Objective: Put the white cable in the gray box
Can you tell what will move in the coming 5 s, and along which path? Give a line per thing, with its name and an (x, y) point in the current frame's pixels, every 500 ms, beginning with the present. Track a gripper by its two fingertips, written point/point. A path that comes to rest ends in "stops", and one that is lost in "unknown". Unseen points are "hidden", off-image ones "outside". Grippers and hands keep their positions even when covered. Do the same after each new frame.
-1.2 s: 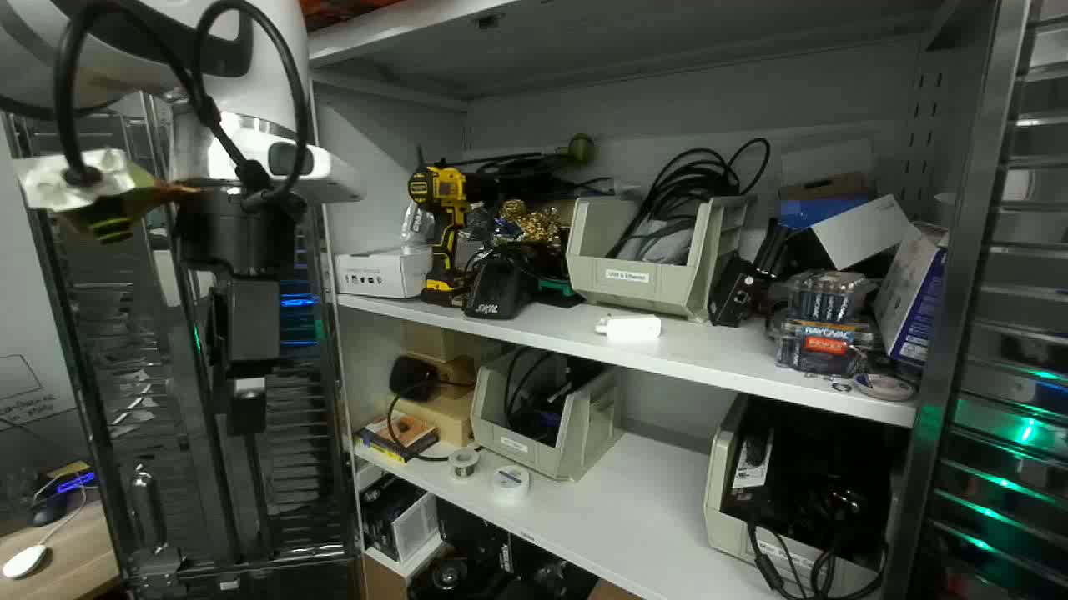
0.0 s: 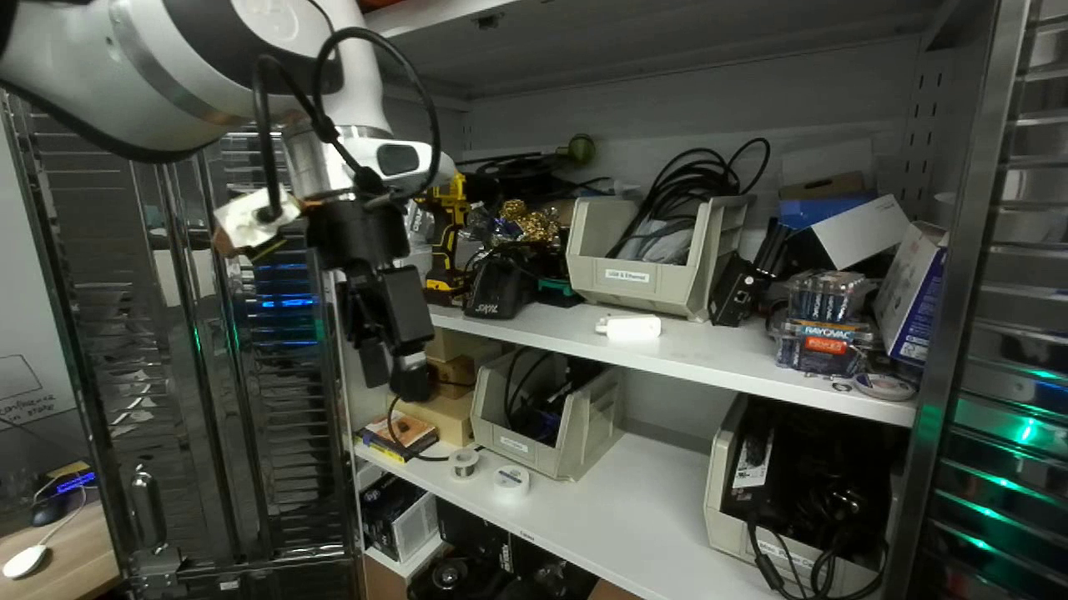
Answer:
white cable adapter: (629, 327) (629, 327) (629, 327) (629, 327) (629, 327) (629, 327) (628, 327) (627, 313) (625, 301) (613, 295) (598, 269)
gripper: (421, 395)/(386, 383) (550, 376)/(509, 358) (609, 334)/(567, 322) (636, 306)/(595, 299) (671, 319)/(629, 312) (667, 340)/(627, 330) (643, 339)/(624, 331) (637, 333)/(630, 330) (628, 314)/(621, 311) (628, 303)/(621, 300) (599, 280)/(591, 279)

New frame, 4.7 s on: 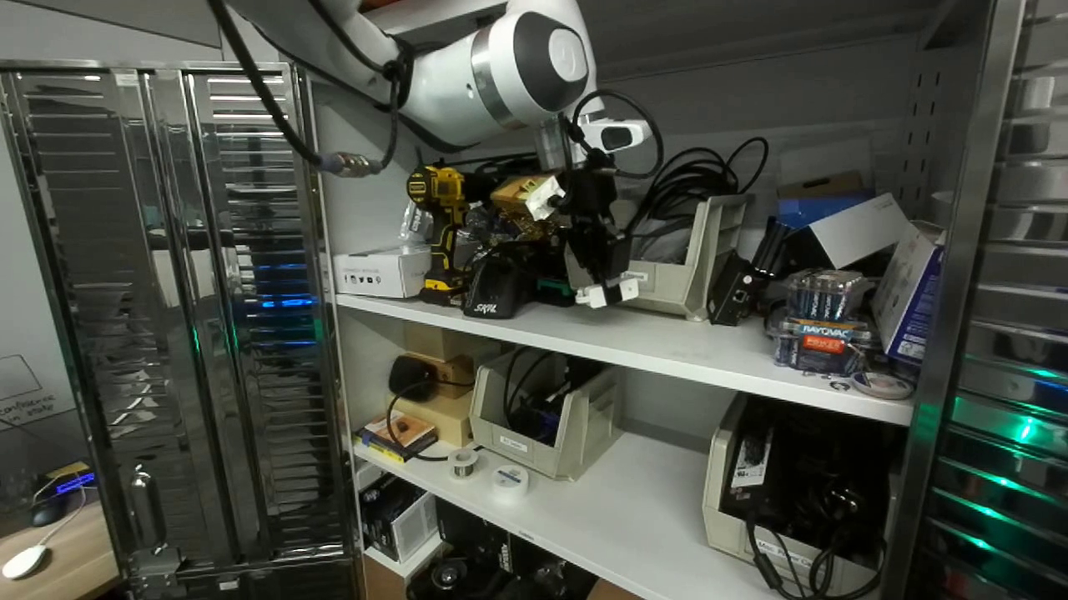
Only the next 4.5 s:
white cable adapter: (607, 292) (593, 257) (628, 255) (652, 228) (664, 222) (665, 239) (660, 254) stops
gripper: (615, 302)/(608, 299) (602, 264)/(595, 264) (639, 262)/(632, 260) (659, 234)/(653, 231) (679, 225)/(673, 222) (672, 241)/(663, 236) (687, 216)/(659, 206) (659, 236)/(627, 228) (605, 263)/(574, 253) (492, 286)/(471, 270)

